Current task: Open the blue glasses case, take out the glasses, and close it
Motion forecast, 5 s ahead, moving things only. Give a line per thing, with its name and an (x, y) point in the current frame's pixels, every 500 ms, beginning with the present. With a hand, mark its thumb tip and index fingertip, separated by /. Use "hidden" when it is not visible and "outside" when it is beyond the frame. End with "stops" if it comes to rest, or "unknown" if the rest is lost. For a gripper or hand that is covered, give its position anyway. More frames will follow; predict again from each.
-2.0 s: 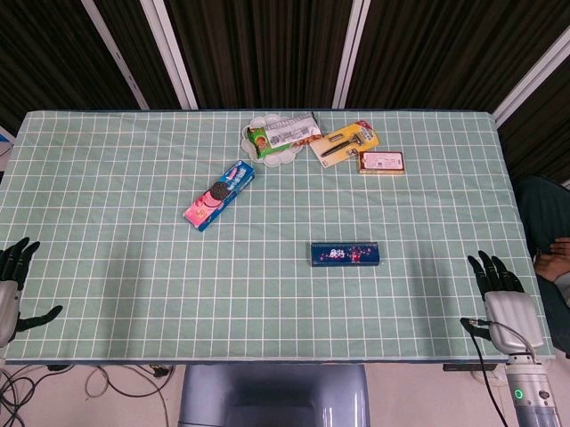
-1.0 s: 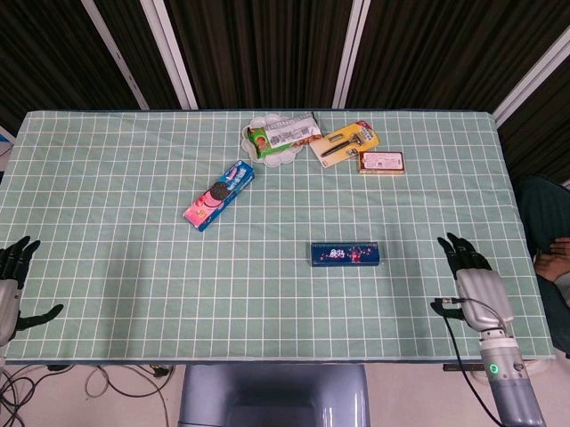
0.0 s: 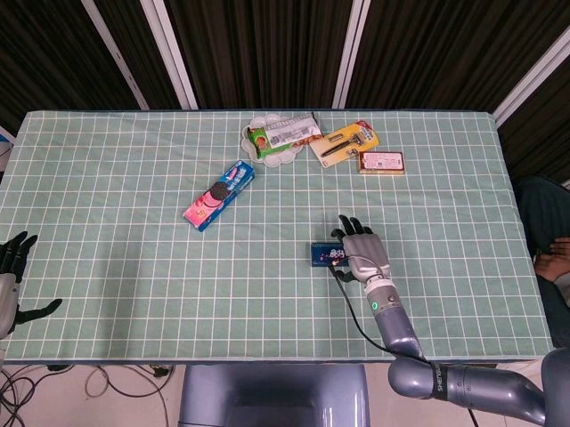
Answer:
blue glasses case: (345, 254) (345, 254) (345, 254) (345, 254) (346, 254) (346, 253) (345, 247) (343, 239) stops
right robot hand: (335, 272)/(332, 234) (334, 269)/(330, 235) (329, 265)/(324, 238) (329, 264)/(324, 238) (329, 263)/(325, 242) (328, 258)/(323, 236) (324, 251)/(320, 229) (321, 253)/(316, 229) (331, 270)/(323, 250) (330, 274)/(321, 254) (332, 275)/(323, 255)

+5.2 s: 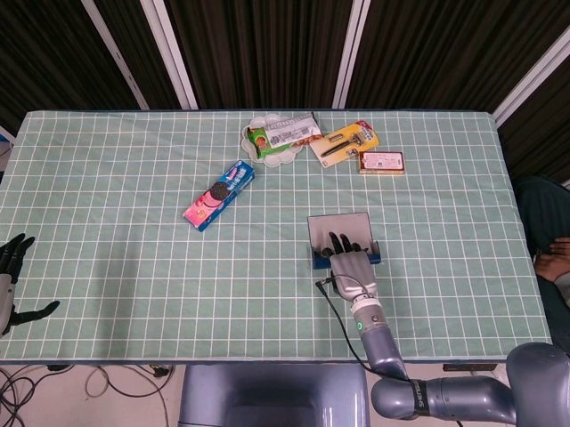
blue glasses case: (343, 240) (336, 247) (339, 254) (342, 263) (346, 270) (352, 276) (352, 276) (353, 277) (360, 280) (370, 283) (375, 281)
thin-framed glasses: (344, 252) (343, 261) (348, 265) (354, 270) (362, 273) (369, 273) (369, 273) (369, 273) (374, 273) (380, 272) (381, 268)
right robot hand: (333, 275)/(323, 255) (336, 288)/(325, 269) (347, 292)/(339, 273) (359, 295)/(352, 276) (368, 295)/(364, 275) (377, 295)/(374, 268) (373, 295)/(368, 258) (378, 291)/(376, 251) (392, 287)/(392, 244) (403, 278)/(405, 235) (403, 267)/(405, 225)

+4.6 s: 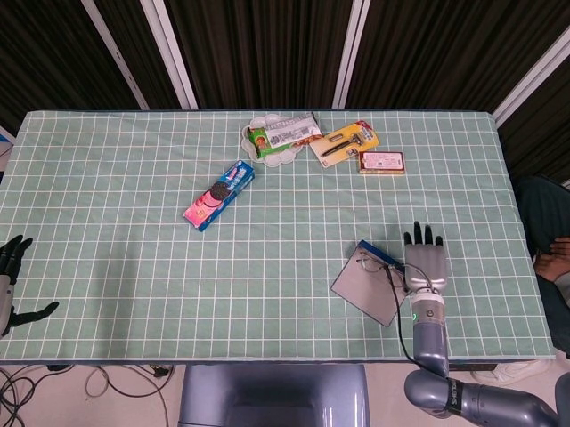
blue glasses case: (371, 283) (376, 281) (379, 278) stops
right robot hand: (405, 276)/(406, 233) (402, 265)/(404, 223) (399, 256)/(401, 214) (393, 252)/(395, 213) (388, 255)/(388, 226) (385, 257)/(384, 235) (383, 255)/(383, 236) (381, 254)/(382, 238) (382, 254)/(383, 240) stops

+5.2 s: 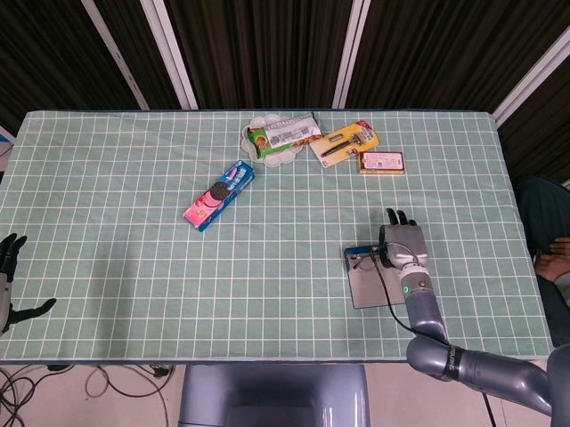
blue glasses case: (379, 276) (379, 276) (374, 272) (367, 265) (362, 260) (358, 252) (359, 245) stops
thin-framed glasses: (378, 262) (378, 262) (373, 257) (367, 250) (361, 246) (358, 240) (359, 233) (357, 231) (357, 273) (356, 280) (356, 281)
right robot hand: (381, 254)/(381, 244) (381, 254)/(382, 244) (378, 250)/(379, 240) (369, 244)/(372, 233) (364, 240)/(366, 229) (361, 234)/(363, 222) (364, 228)/(367, 215) (363, 226)/(365, 213) (365, 225)/(368, 212) (365, 230)/(369, 216) (355, 243)/(364, 214)

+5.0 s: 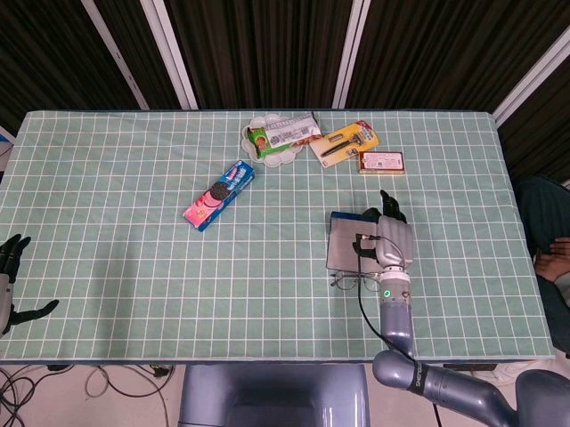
thin-framed glasses: (356, 281) (356, 281) (356, 281) (356, 281) (356, 281) (356, 281) (360, 278) (357, 272) (333, 271) (298, 276) (283, 282)
right robot hand: (354, 244)/(363, 214) (355, 273)/(359, 255) (349, 271)/(356, 264) (354, 275)/(360, 269) (357, 277)/(361, 271) (360, 278)/(364, 273) (362, 278)/(365, 272) (358, 274)/(362, 269) (334, 273)/(337, 266) (297, 275)/(301, 270) (282, 281)/(285, 276)

